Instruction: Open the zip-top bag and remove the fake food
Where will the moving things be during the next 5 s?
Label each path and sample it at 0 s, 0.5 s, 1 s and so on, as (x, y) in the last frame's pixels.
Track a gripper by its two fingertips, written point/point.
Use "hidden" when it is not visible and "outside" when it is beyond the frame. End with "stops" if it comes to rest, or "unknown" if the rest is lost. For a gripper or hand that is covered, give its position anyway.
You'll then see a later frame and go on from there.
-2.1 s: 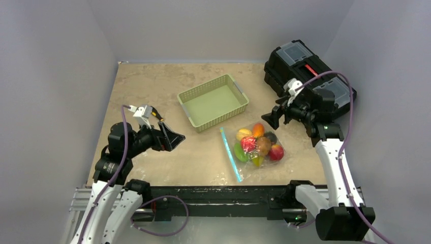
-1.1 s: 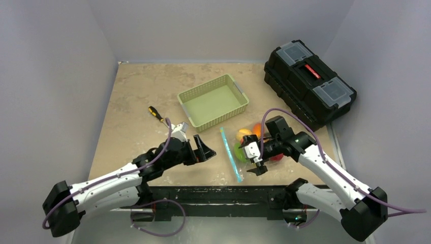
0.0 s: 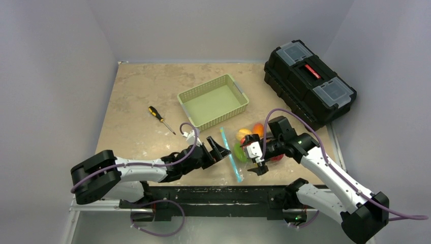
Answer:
clear zip-top bag with blue zipper: (253, 149) (253, 149) (253, 149) (252, 148) (248, 146) (248, 146) (249, 146) (248, 144) (244, 141) (239, 138) (239, 135)
colorful fake food: (259, 145) (259, 145) (259, 145) (258, 145) (254, 143) (254, 143) (254, 143) (253, 142) (248, 140) (242, 138) (242, 136)
robot's left gripper: (217, 158)/(230, 151) (221, 159)/(233, 153) (227, 158)/(238, 152) (233, 150)/(233, 149) (231, 145)/(231, 144) (232, 145)/(232, 144) (233, 145)/(233, 145) (234, 144)/(234, 144) (234, 144)/(234, 144) (230, 139)/(231, 139) (231, 145)/(234, 143)
robot's right gripper: (247, 170)/(240, 147) (248, 169)/(240, 147) (248, 169)/(240, 147) (248, 170)/(241, 147) (252, 176)/(243, 154) (250, 176)/(242, 154) (249, 176)/(241, 155) (246, 169)/(242, 159) (246, 159)/(245, 159) (246, 140)/(246, 139) (251, 137)/(251, 137)

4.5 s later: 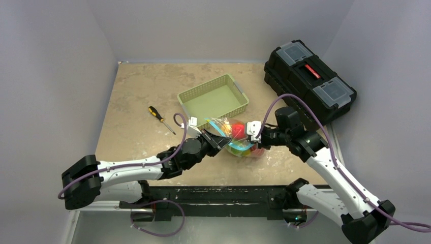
clear zip-top bag with blue zipper: (239, 137) (239, 135) (239, 132) (239, 131) (239, 131) (239, 131) (239, 131) (240, 131) (239, 132) (242, 137) (245, 155)
colorful fake food: (242, 138) (242, 136) (242, 133) (242, 131) (242, 131) (242, 131) (242, 131) (242, 131) (241, 132) (242, 137) (245, 156)
robot's left gripper: (230, 139)/(231, 139) (231, 145)/(234, 143) (208, 143)/(223, 147) (189, 137)/(205, 152) (195, 137)/(207, 157) (197, 136)/(207, 157) (202, 134)/(208, 157) (220, 122)/(222, 140) (224, 127)/(224, 128) (225, 129)/(225, 130) (230, 128)/(231, 129)
robot's right gripper: (246, 140)/(246, 139) (251, 137)/(251, 136) (253, 135)/(253, 134) (254, 133)/(254, 132) (254, 133)/(254, 132) (254, 133)/(254, 132) (253, 134)/(253, 133) (253, 134)/(253, 133) (252, 135)/(252, 134) (251, 139)/(254, 126) (255, 138)/(259, 114)

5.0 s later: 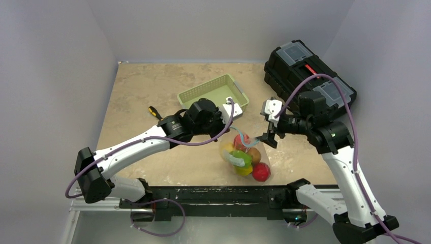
clear zip-top bag with blue zipper: (245, 156) (239, 138) (236, 139) (236, 143) (239, 137) (237, 145) (235, 146) (234, 146) stops
colorful fake food: (245, 158) (238, 138) (235, 139) (235, 144) (238, 138) (236, 147) (235, 147) (234, 147) (229, 147) stops
robot's left gripper: (229, 129)/(230, 129) (224, 129)/(224, 129) (226, 130)/(226, 130) (229, 131)/(230, 132) (206, 121)/(216, 139) (201, 129)/(211, 146) (209, 132)/(215, 147) (211, 138)/(212, 139) (213, 136)/(213, 137) (217, 135)/(218, 136) (217, 136)/(217, 137)
robot's right gripper: (255, 136)/(261, 113) (265, 122)/(279, 103) (250, 137)/(252, 113) (241, 128)/(241, 125) (245, 123)/(245, 122) (243, 129)/(243, 128) (240, 127)/(240, 127) (240, 128)/(240, 127) (241, 136)/(240, 126) (221, 140)/(218, 128) (216, 137)/(216, 135)

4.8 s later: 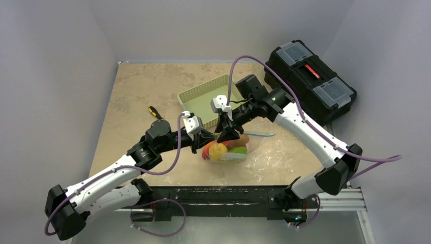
robot's left gripper: (217, 136)/(218, 137) (216, 136)/(217, 137) (210, 135)/(210, 136) (208, 131)/(216, 152) (222, 136)/(224, 139) (215, 138)/(215, 139) (210, 137)/(211, 138) (206, 137)/(207, 138) (204, 138)/(205, 139) (207, 141)/(208, 142) (209, 143)/(210, 143)
robot's right gripper: (217, 141)/(215, 134) (216, 135)/(216, 134) (221, 134)/(220, 133) (221, 135)/(221, 134) (222, 136)/(222, 135) (224, 136)/(224, 135) (233, 134)/(233, 133) (247, 132)/(247, 131) (264, 129)/(264, 128) (257, 142)/(256, 128) (230, 137)/(229, 127)

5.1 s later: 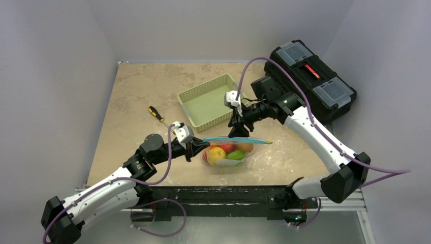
clear zip-top bag with blue zipper: (230, 151) (230, 151) (230, 151) (248, 136) (259, 124) (249, 137) (246, 137) (245, 137) (243, 140) (238, 144) (235, 144)
colorful fake food: (227, 153) (227, 153) (227, 153) (246, 137) (257, 124) (252, 135) (250, 135) (249, 135) (246, 137) (242, 140) (240, 140)
robot's left gripper: (209, 143)/(210, 143) (209, 143)/(210, 144) (207, 140)/(211, 147) (187, 127)/(200, 142) (196, 141)/(207, 148) (214, 152)/(223, 155) (222, 145)/(229, 143) (227, 137)/(230, 136) (224, 142)/(225, 142) (212, 155)/(213, 155) (205, 156)/(207, 155)
robot's right gripper: (228, 136)/(228, 127) (229, 141)/(229, 135) (233, 140)/(233, 139) (254, 113)/(254, 112) (253, 119)/(254, 118) (237, 136)/(237, 136) (234, 133)/(234, 133) (234, 133)/(234, 132) (238, 137)/(238, 136) (234, 138)/(234, 137) (229, 137)/(229, 136)

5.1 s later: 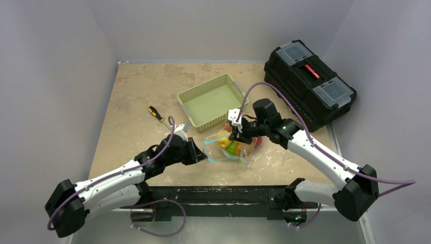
clear zip-top bag with blue zipper: (235, 144) (235, 144) (236, 144) (236, 143) (237, 142) (240, 141) (243, 141) stops
robot's left gripper: (204, 156)/(206, 156) (200, 160)/(207, 165) (215, 154)/(223, 164) (214, 153)/(224, 161) (219, 151)/(228, 158) (227, 145)/(236, 150) (234, 146)/(244, 149) (239, 149)/(248, 151) (241, 152)/(247, 153) (238, 152)/(245, 154) (232, 153)/(238, 155)

